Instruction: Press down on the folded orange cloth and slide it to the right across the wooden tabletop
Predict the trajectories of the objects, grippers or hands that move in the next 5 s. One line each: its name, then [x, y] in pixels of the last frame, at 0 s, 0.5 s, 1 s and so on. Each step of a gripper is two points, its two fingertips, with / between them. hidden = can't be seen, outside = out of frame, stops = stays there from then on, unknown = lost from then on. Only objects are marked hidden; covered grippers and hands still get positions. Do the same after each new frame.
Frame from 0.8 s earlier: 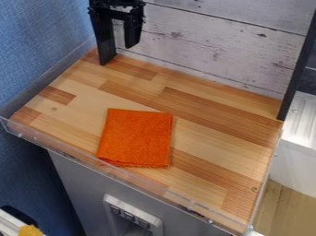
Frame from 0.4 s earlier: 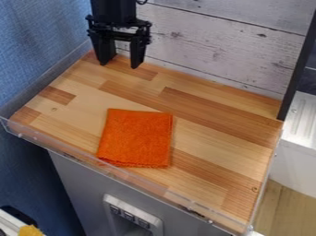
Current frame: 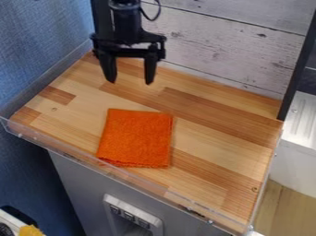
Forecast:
folded orange cloth: [136, 138] [136, 138] [136, 138] [136, 138] [136, 138] [136, 138] [144, 139] [167, 137] [186, 134] [202, 130] [209, 127]
black robot gripper: [113, 83]/[148, 84] [125, 102]/[163, 98] [127, 113]/[151, 109] [132, 125]/[141, 123] [136, 133]/[143, 132] [136, 144]/[142, 143] [145, 148]/[151, 147] [164, 146]/[170, 146] [181, 142]/[187, 143] [195, 139]/[200, 140] [200, 136]/[206, 137]

